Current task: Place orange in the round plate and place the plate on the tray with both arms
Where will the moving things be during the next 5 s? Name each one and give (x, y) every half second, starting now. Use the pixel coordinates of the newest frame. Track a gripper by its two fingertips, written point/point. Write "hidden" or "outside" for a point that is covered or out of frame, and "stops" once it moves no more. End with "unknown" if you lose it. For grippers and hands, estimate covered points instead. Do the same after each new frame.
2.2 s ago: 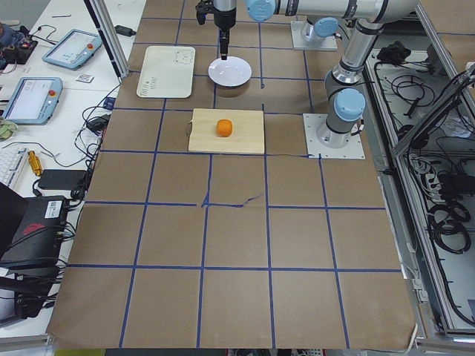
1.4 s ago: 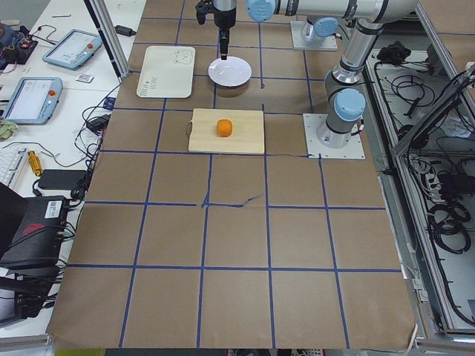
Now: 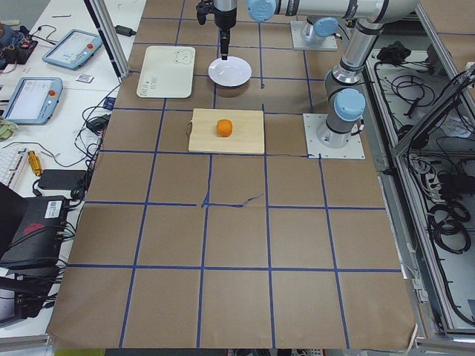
orange: (224, 128) (224, 128) (224, 128) (224, 128) (224, 128) (224, 124) (220, 98) (223, 88) (227, 79) (229, 73) (229, 73)
robot's left gripper: (225, 61)/(226, 46) (225, 62)/(225, 47) (213, 92)/(212, 77) (209, 126)/(209, 112) (223, 134)/(223, 120) (227, 133)/(226, 121) (222, 107)/(220, 95) (230, 74)/(228, 63) (233, 76)/(231, 63) (215, 62)/(211, 47) (210, 42)/(208, 26)
robot's right gripper: outside outside outside outside outside outside outside outside outside (218, 1)/outside (224, 28)/(225, 22)

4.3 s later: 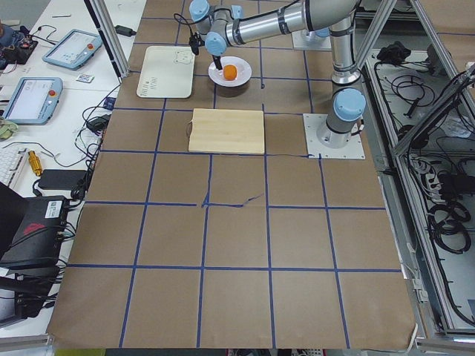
orange: (229, 73) (229, 73) (229, 73) (229, 73) (229, 73) (229, 73) (229, 73) (228, 75) (223, 72) (208, 62) (187, 57)
white round plate: (229, 71) (229, 71) (229, 71) (229, 71) (229, 71) (229, 71) (229, 72) (228, 72) (224, 67) (207, 57) (186, 53)
robot's left gripper: (222, 70)/(219, 55) (209, 44)/(206, 28) (217, 46)/(217, 32) stops
robot's right gripper: outside (222, 19)/(222, 12) (230, 45)/(231, 40) (230, 62)/(233, 58) (231, 67)/(236, 64) (232, 70)/(237, 66) (233, 71)/(237, 68) (233, 69)/(234, 69) (229, 63)/(230, 63) (217, 53)/(217, 53) (186, 49)/(187, 49)

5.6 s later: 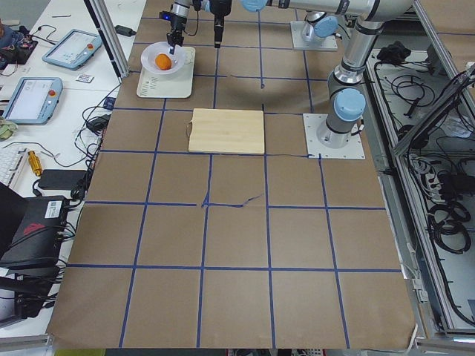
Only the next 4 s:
robot's right gripper: (172, 56)/(173, 56) (171, 56)/(176, 56) (171, 46)/(178, 42) (186, 16)/(190, 7) outside outside stops

